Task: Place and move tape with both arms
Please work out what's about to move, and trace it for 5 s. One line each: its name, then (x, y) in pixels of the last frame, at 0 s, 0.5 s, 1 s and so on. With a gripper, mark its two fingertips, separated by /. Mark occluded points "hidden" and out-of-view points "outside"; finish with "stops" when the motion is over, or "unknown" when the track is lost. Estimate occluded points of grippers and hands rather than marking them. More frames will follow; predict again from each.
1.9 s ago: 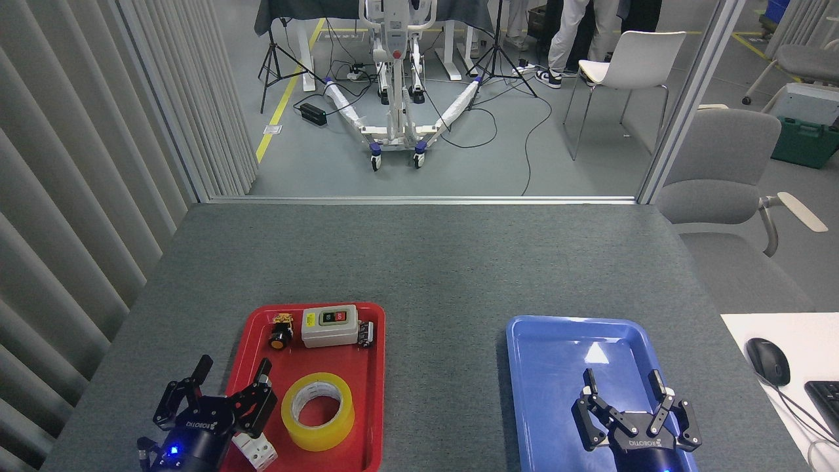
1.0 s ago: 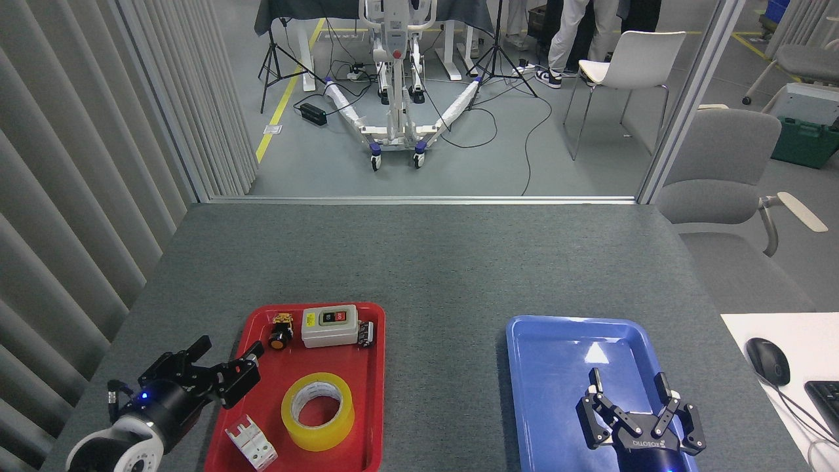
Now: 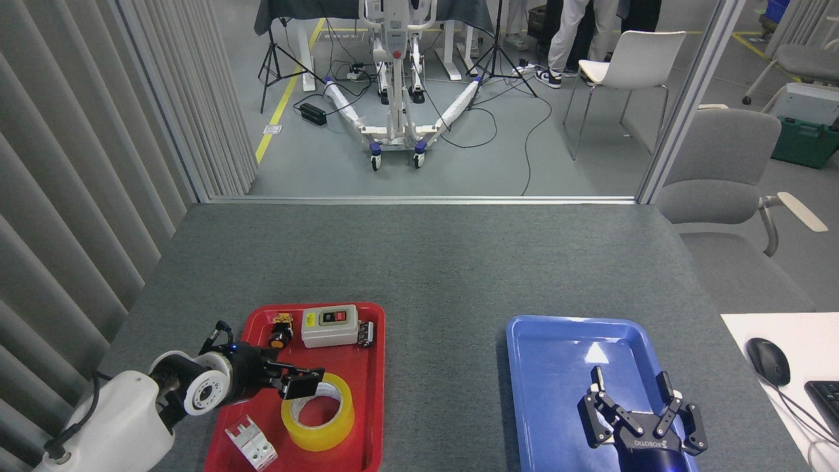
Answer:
yellow tape roll: (319, 412) (319, 412) (319, 412) (316, 413) (316, 425) (349, 383) (452, 363) (509, 371) (537, 403) (551, 414) (557, 422)
robot's left gripper: (280, 354)/(321, 372) (275, 368)/(316, 385) (267, 380)/(308, 399) (274, 395)/(299, 407) (300, 415)/(300, 415) (332, 371)/(332, 371) (453, 343)/(453, 343) (505, 350)/(505, 350) (535, 385)/(535, 385) (547, 393)/(547, 393) (550, 396)/(556, 403)
robot's right gripper: (658, 372)/(597, 368) (657, 373)/(597, 369) (656, 374)/(596, 370) (651, 379)/(591, 375) (650, 381)/(590, 376) (650, 380)/(590, 376) (639, 379)/(580, 378) (593, 393)/(546, 425) (600, 397)/(554, 439) (589, 428)/outside (544, 438)/(526, 457)

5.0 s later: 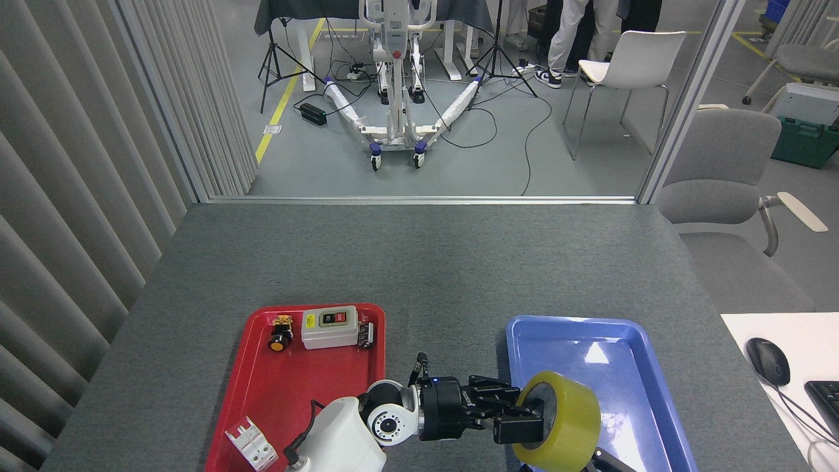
yellow tape roll: (557, 422) (578, 431) (595, 424) (632, 372) (627, 427) (630, 417) (630, 413) (624, 413) (601, 405) stops
robot's left gripper: (549, 396)/(557, 405) (533, 389)/(557, 417) (484, 333)/(507, 349) (386, 303)/(407, 309) (294, 328)/(326, 332) (256, 333)/(299, 341) (211, 334)/(264, 335) (236, 325)/(289, 324) (245, 333)/(296, 334) stops
robot's right gripper: (542, 439)/(526, 456) (541, 445)/(541, 445) (565, 436)/(565, 436) (602, 376)/(599, 376) (602, 429)/(602, 429) (600, 423)/(600, 423) (599, 404)/(599, 404) (599, 402)/(590, 399) (619, 411)/(568, 397) (624, 396)/(571, 384) (642, 303)/(585, 308)

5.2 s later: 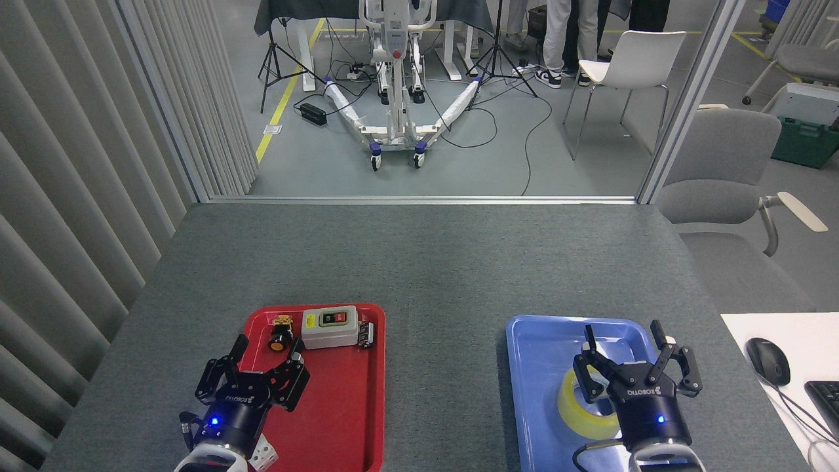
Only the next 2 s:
robot's right gripper: (651, 319)/(590, 325) (651, 357)/(592, 355) (645, 363)/(587, 360) (634, 365)/(579, 357) (644, 368)/(588, 358)

